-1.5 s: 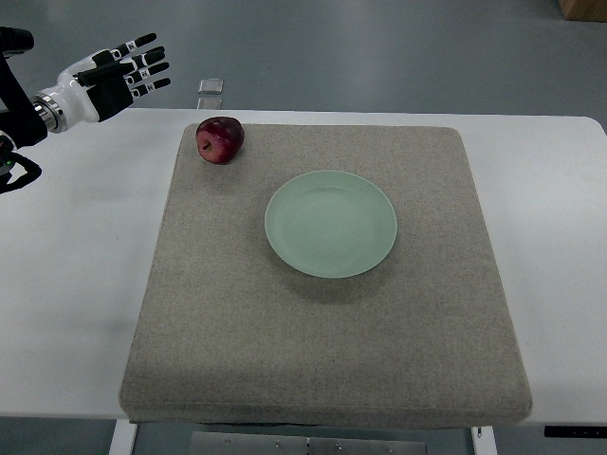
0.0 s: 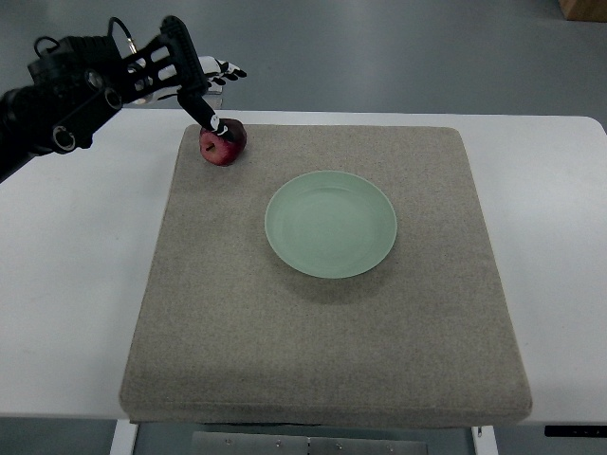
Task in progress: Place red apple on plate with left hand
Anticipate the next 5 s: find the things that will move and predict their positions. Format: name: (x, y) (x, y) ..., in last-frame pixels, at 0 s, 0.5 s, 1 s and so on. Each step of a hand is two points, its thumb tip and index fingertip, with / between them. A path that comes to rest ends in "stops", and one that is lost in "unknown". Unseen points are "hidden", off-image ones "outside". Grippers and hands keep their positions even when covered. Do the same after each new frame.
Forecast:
red apple: (223, 142) (221, 137) (219, 135) (218, 136) (217, 138) (218, 139) (225, 132) (277, 132) (307, 162) (321, 200) (311, 208)
black and white robot hand: (234, 139)/(246, 75) (227, 148)/(246, 87) (223, 154)/(245, 98) (223, 159)/(242, 108) (223, 163)/(240, 117) (225, 166)/(240, 121) (231, 158)/(247, 113) (277, 161)/(302, 114) (300, 193)/(337, 148) (306, 232)/(356, 190) (296, 239)/(345, 199)

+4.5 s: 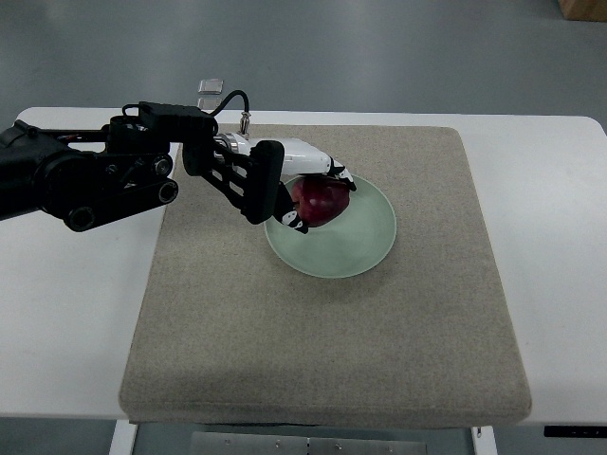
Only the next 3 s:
red apple: (321, 200) (311, 208) (313, 214) stops
black and white robot hand: (306, 232)/(356, 190) (296, 239)/(345, 199) (291, 242)/(357, 190) (303, 189)/(356, 120) (270, 95)/(284, 20) (193, 41)/(184, 4) (151, 36)/(142, 21)

